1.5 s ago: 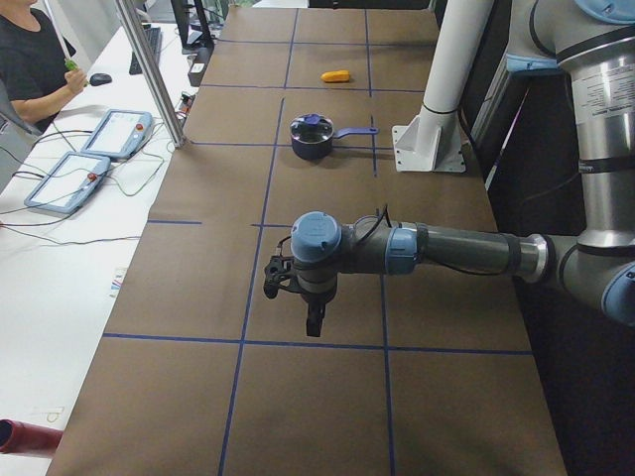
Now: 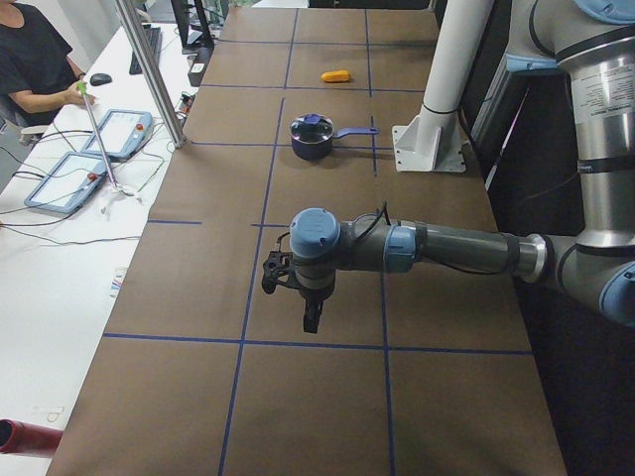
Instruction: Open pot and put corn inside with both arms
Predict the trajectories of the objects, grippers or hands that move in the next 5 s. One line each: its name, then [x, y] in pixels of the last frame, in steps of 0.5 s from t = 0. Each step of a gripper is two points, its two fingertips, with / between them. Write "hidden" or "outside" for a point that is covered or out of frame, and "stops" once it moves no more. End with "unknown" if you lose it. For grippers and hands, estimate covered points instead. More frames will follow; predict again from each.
robot's left gripper: [313, 326]/[320, 291] [313, 319]/[320, 284] [302, 286]/[312, 255] [311, 201]/[316, 176] [331, 143]/[333, 124] [320, 124]/[326, 107] [315, 126]/[324, 111] [310, 124]/[320, 110] [309, 127]/[318, 114] stops

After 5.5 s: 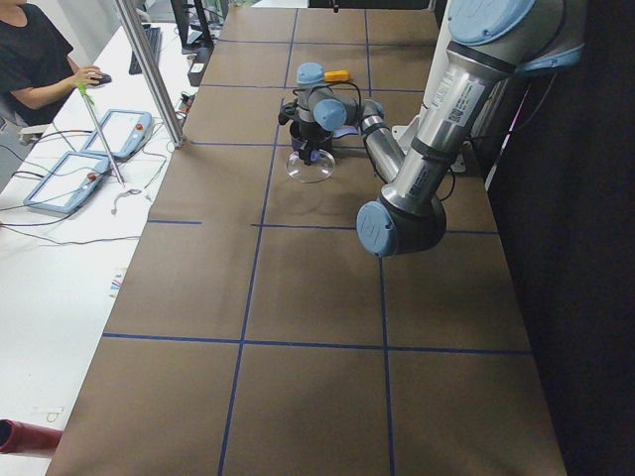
glass lid with blue knob: [311, 165] [312, 176] [313, 185] [314, 193] [314, 201] [315, 202] [315, 202] [315, 202] hidden hidden hidden
yellow corn cob: [335, 76] [335, 76] [335, 76] [335, 76] [335, 76] [335, 76] [335, 76] [333, 83] [327, 100] [321, 117] [319, 123]
robot's left gripper: [309, 167]/[316, 156] [314, 190]/[321, 178] [314, 199]/[321, 187] [307, 204]/[316, 186] [308, 211]/[316, 190] [309, 210]/[316, 190] [308, 209]/[316, 189] [304, 219]/[312, 197] [302, 258]/[313, 232] [305, 270]/[316, 242] [305, 271]/[316, 243]
robot's right gripper: [338, 13]/[335, 7] [338, 15]/[334, 9] [336, 20]/[332, 14] [328, 41]/[327, 35] [331, 69]/[331, 61] [337, 80]/[336, 71] [338, 83]/[337, 76] [334, 82]/[334, 78] [322, 96]/[323, 93] [319, 121]/[322, 117] [317, 128]/[320, 124]

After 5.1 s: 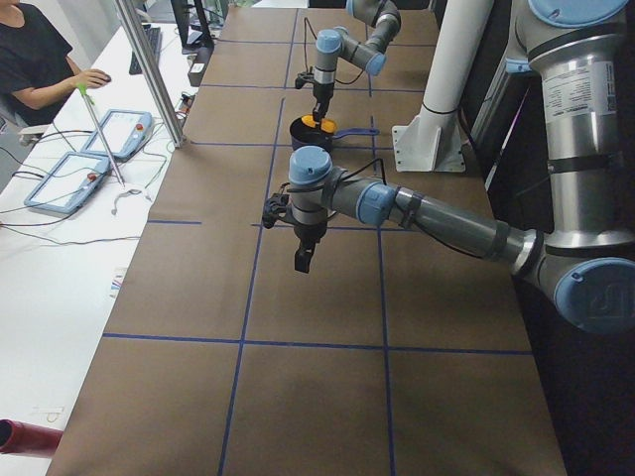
yellow corn cob: [319, 124] [315, 131] [312, 137] stops
robot's left gripper: [305, 271]/[315, 243] [306, 274]/[317, 247] [307, 288]/[319, 259] [310, 294]/[322, 265] [319, 299]/[327, 267] [324, 301]/[329, 268] [325, 307]/[330, 274] [327, 328]/[331, 293] [331, 335]/[334, 299] [332, 341]/[335, 305] [329, 340]/[332, 304]
robot's right gripper: [317, 128]/[320, 124] [312, 118]/[318, 110] [313, 64]/[318, 57] [325, 24]/[325, 17] [335, 10]/[332, 2] stops

